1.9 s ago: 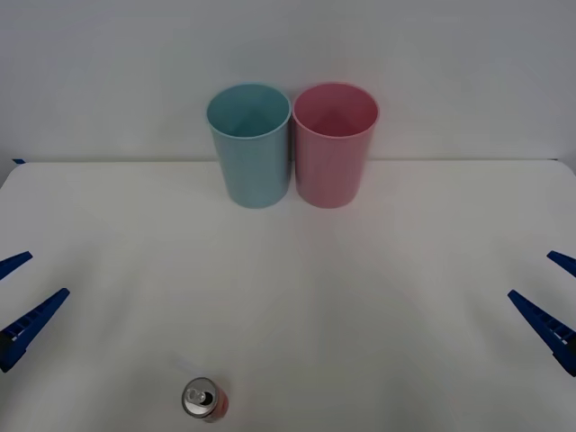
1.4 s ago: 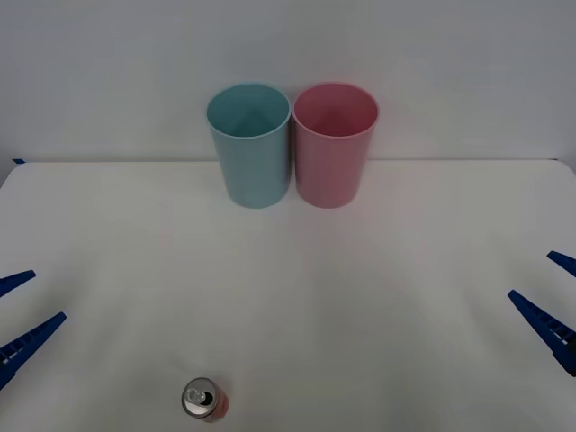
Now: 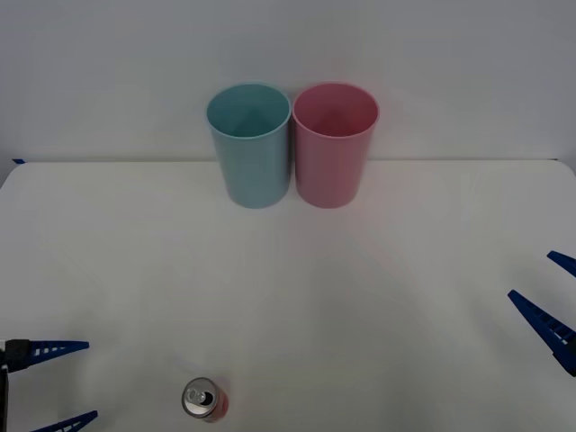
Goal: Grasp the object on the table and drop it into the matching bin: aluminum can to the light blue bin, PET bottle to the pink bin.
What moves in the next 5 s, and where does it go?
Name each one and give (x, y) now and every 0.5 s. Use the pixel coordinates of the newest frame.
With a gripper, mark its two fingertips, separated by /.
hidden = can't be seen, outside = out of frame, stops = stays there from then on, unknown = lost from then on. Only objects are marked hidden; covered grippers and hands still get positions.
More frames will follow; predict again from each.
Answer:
red aluminum can: (205, 400) (205, 400) (205, 400) (205, 400) (205, 400) (205, 400) (205, 400) (203, 399) (194, 394) (177, 377) (135, 328)
robot's left gripper: (92, 409)/(83, 345) outside/(103, 367) outside/(122, 379) outside/(140, 376) outside/(159, 375) (201, 430)/(185, 367) (218, 428)/(201, 365) (222, 418)/(209, 374) (216, 397)/(215, 392) (199, 381)/(198, 376) (157, 329)/(155, 325)

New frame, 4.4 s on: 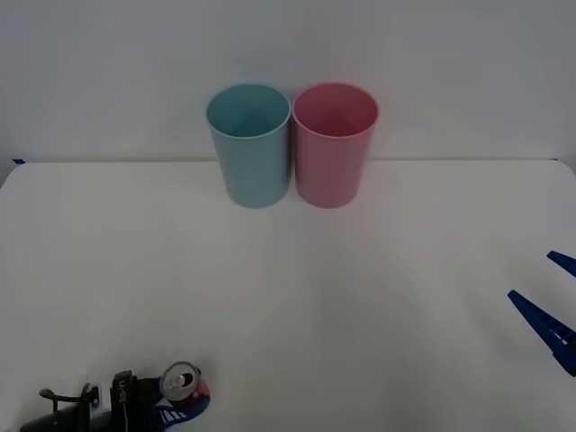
red aluminum can: (185, 387) (144, 338) (116, 286) (105, 229) (104, 166) (118, 109) (151, 73) (192, 51) (218, 44) (229, 50) hidden
robot's left gripper: (210, 389)/(209, 384) (163, 342)/(161, 338) (133, 280)/(130, 277) (118, 228)/(115, 226) (115, 164)/(111, 163) (131, 101)/(127, 99) (166, 61)/(163, 60) (209, 41)/(206, 40) (235, 39)/(232, 37) (246, 43)/(239, 40) (264, 51)/(223, 34)

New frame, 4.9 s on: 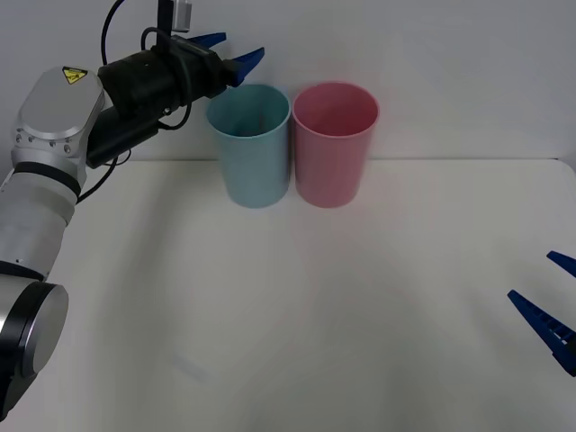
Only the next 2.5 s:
robot's left gripper: (260, 49)/(228, 35) (261, 52)/(218, 35) (228, 70)/(186, 53) (172, 115)/(130, 92) (105, 180)/(66, 145) (63, 258)/(26, 211)

